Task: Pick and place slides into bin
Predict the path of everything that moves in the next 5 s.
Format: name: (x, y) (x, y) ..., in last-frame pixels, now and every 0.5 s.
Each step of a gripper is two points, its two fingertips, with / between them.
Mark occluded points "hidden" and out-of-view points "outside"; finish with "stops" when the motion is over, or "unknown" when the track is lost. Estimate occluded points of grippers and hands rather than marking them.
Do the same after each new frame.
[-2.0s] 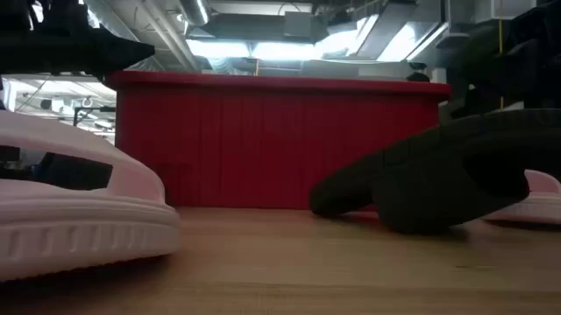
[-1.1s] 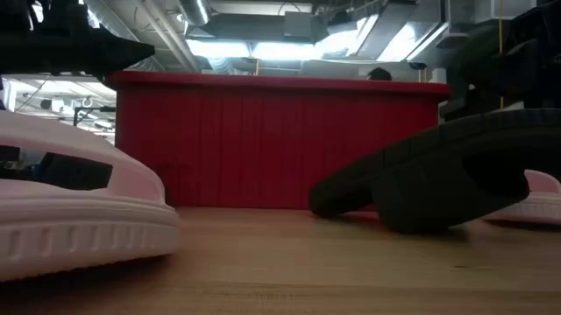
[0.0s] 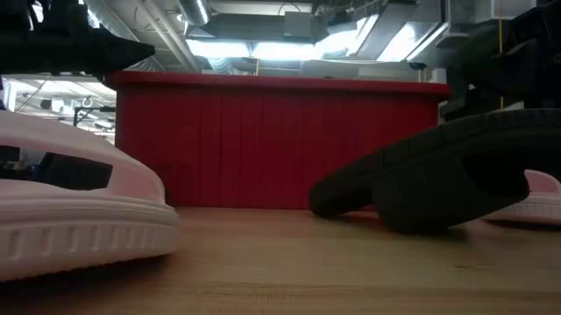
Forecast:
robot's left gripper: (155, 50)/(155, 50) (155, 50)/(155, 50) (155, 50)/(155, 50) (155, 50)/(155, 50) (155, 50)/(155, 50) (155, 50)/(155, 50) (155, 50)/(155, 50) (155, 50)/(155, 50) (155, 50)/(155, 50) (143, 17)/(143, 17) (146, 12)/(146, 12)
robot's right gripper: (455, 54)/(454, 54) (455, 54)/(454, 54) (456, 54)/(454, 54) (456, 54)/(454, 54) (455, 54)/(454, 54) (456, 54)/(454, 54) (455, 54)/(454, 54) (455, 54)/(454, 54) (456, 54)/(454, 55) (455, 45)/(454, 46) (449, 22)/(448, 22)

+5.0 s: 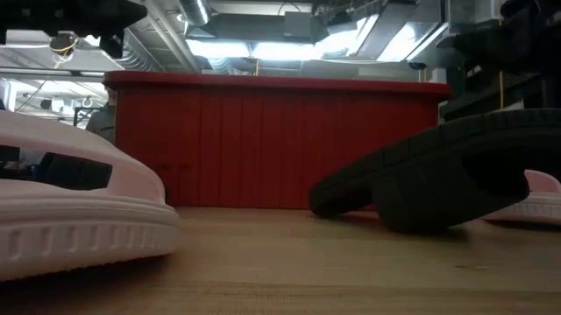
robot's left gripper: (146, 12)/(146, 12) outside outside outside (44, 4)/(44, 4) (51, 6)/(50, 6) (95, 7)/(87, 4) (111, 44)/(91, 44) (89, 100)/(63, 108) (68, 135)/(42, 149) (77, 144)/(58, 159)
robot's right gripper: (449, 22)/(448, 22) outside outside outside outside outside outside outside outside outside outside

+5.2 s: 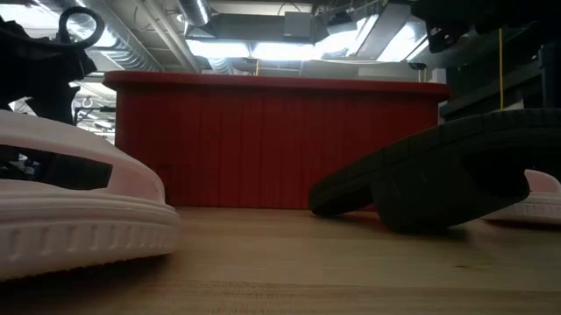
black slide sandal: (67, 189) (65, 173) (64, 156) (63, 140) (86, 56) (139, 24) (185, 7) (206, 26) (209, 57) hidden hidden
robot's left gripper: (80, 148)/(60, 163) (80, 153)/(74, 157) (71, 139)/(70, 139) (77, 98)/(77, 98) (97, 21)/(97, 21) outside outside (211, 9)/(211, 9) (206, 56)/(206, 56) (217, 105)/(217, 105) (212, 124)/(212, 125)
robot's right gripper: outside outside outside outside outside (409, 3)/(409, 4) outside outside outside outside outside

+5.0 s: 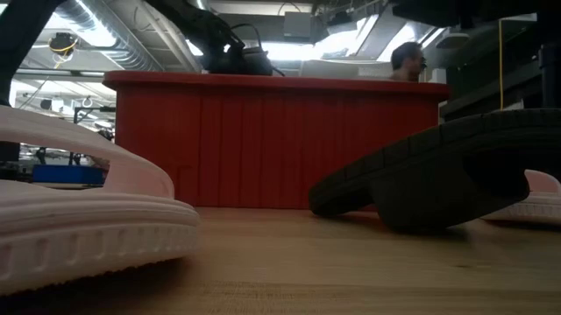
robot's left gripper: (212, 124)/(212, 125) (201, 132)/(201, 132) (204, 141)/(204, 141) (201, 143)/(201, 144) (196, 148)/(196, 148) (193, 156)/(193, 156) (193, 156)/(193, 156) (198, 157)/(198, 157) (198, 158)/(198, 158) (198, 162)/(198, 162) (199, 163)/(199, 163)

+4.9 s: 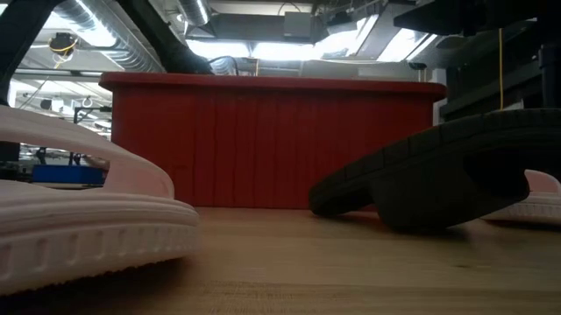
robot's left gripper: (199, 162)/(199, 162) (200, 163)/(200, 164) (200, 165)/(200, 165) (197, 168)/(197, 168) (199, 169)/(199, 170) (199, 170)/(199, 171) (199, 171)/(198, 172) (201, 172)/(199, 178) (203, 163)/(201, 168) (198, 144)/(195, 150) (197, 94)/(197, 98)

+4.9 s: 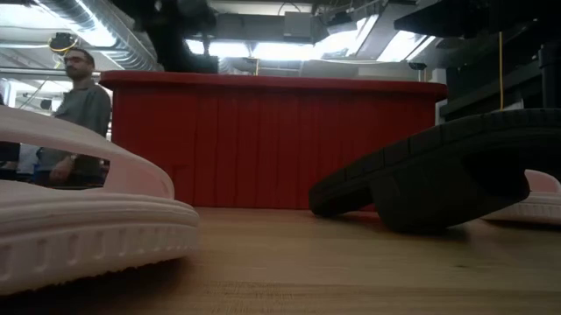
robot's left gripper: (198, 105)/(197, 110) (199, 74)/(199, 74) (206, 75)/(206, 75) (211, 70)/(211, 70) (216, 64)/(216, 64) (220, 60)/(220, 60) (236, 34)/(236, 34) outside outside outside outside
robot's right gripper: (389, 11)/(389, 11) (383, 21)/(383, 22) (375, 33)/(376, 34) (373, 21)/(373, 21) (394, 26)/(394, 26) (407, 30)/(406, 30) outside outside outside outside outside

